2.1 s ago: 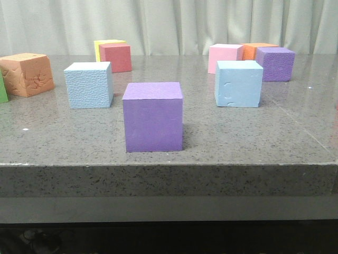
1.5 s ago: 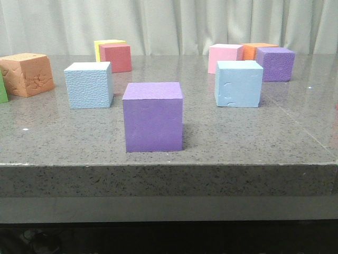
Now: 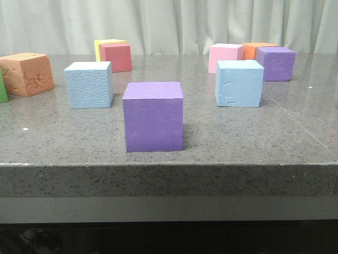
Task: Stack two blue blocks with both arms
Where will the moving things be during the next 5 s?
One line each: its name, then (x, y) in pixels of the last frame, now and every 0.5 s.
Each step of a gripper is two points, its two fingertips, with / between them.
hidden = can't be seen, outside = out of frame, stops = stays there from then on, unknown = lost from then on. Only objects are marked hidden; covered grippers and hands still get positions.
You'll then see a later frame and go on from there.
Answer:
light blue foam block: (239, 84) (239, 84) (239, 84) (239, 84) (239, 84) (227, 61) (213, 35) (156, 62) (156, 77) (155, 83) (155, 83)
robot's right gripper: outside outside outside (244, 19)/(287, 26) (217, 56)/(254, 60) (220, 70)/(252, 73) (192, 22)/(214, 20) (146, 62)/(153, 51) (148, 80)/(149, 66) (147, 78)/(150, 59) outside

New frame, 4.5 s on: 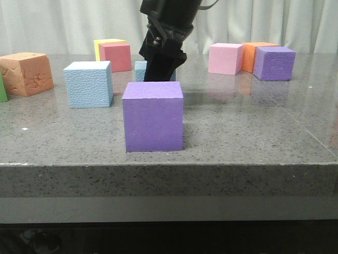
light blue foam block: (89, 85) (89, 85) (89, 85) (89, 85) (89, 85) (89, 85) (88, 84) (92, 65) (116, 7) (139, 5) (148, 19)
robot's left gripper: outside outside outside outside outside (69, 49)/(109, 52) (76, 79)/(113, 82) (76, 63)/(102, 67) outside outside (150, 19)/(155, 26)
robot's right gripper: (147, 78)/(150, 60) outside outside outside outside stops

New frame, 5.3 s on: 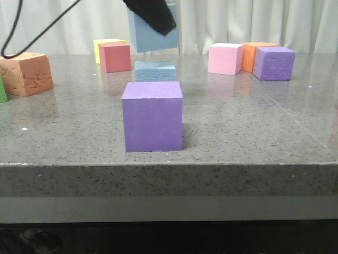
light blue foam block: (153, 28) (152, 34) (152, 41) (152, 46) stops
robot's left gripper: (154, 17)/(158, 24) (150, 18)/(152, 26) (154, 34)/(154, 43) (156, 37)/(156, 48) (153, 10)/(153, 21) outside outside outside outside outside outside

